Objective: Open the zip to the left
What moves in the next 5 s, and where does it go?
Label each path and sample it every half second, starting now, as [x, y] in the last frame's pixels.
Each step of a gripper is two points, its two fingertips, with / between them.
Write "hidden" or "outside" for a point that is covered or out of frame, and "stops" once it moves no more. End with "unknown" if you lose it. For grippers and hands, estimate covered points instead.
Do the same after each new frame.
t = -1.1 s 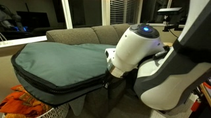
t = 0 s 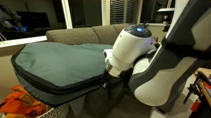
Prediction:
black robot gripper: [102, 87]/[105, 85] [102, 87]/[104, 85] [102, 87]/[104, 85] [99, 89]/[102, 87] [97, 90]/[100, 88] [95, 91]/[98, 89] [94, 91]/[97, 90] [92, 92]/[95, 91] [86, 96]/[89, 94] [77, 101]/[81, 98] [70, 106]/[74, 104]

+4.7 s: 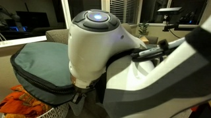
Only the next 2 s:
black robot gripper: [75, 103]/[79, 100] [65, 109]/[70, 108] [56, 115]/[62, 115] [59, 116]/[65, 114] [67, 107]/[72, 105]

